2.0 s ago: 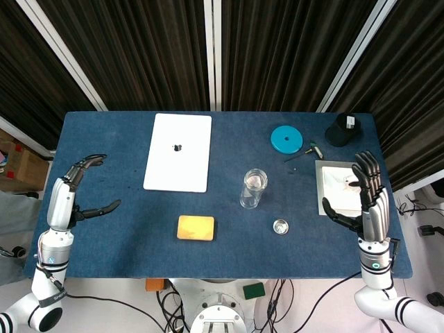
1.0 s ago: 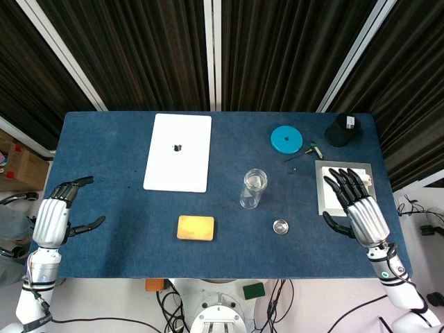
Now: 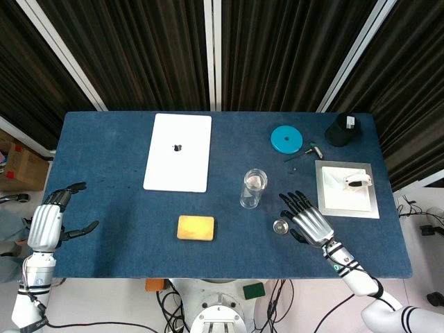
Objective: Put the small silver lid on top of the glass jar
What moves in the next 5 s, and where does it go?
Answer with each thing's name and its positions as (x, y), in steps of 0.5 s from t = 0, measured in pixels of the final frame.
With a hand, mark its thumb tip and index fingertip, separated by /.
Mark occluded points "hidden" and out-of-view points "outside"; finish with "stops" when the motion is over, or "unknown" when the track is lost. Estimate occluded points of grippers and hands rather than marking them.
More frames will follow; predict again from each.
small silver lid: (280, 227) (280, 227) (281, 227) (282, 228) (282, 228) (283, 227) (291, 217) (290, 188) (273, 172) (260, 176) (257, 176)
right robot hand: (291, 230)/(281, 214) (287, 230)/(281, 218) (283, 231)/(279, 220) (282, 231)/(279, 221) (282, 231)/(280, 221) (282, 230)/(280, 221) (291, 221)/(289, 211) (292, 193)/(291, 183) (274, 176)/(271, 166) (262, 179)/(257, 170) (259, 179)/(253, 169)

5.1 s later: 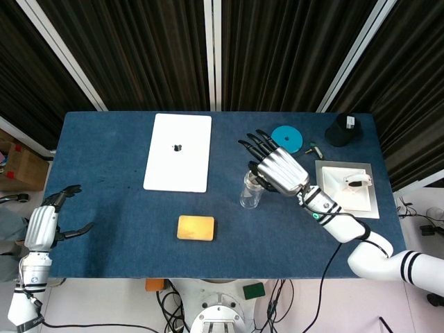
right robot hand: (258, 179)/(252, 169) (257, 180)/(250, 170) (255, 181)/(249, 171) (256, 181)/(249, 171) (256, 180)/(247, 169) (259, 181)/(246, 167) (265, 188)/(252, 171) (268, 195)/(255, 178) (266, 197)/(254, 182) (265, 195)/(254, 181) (302, 189)/(296, 159)

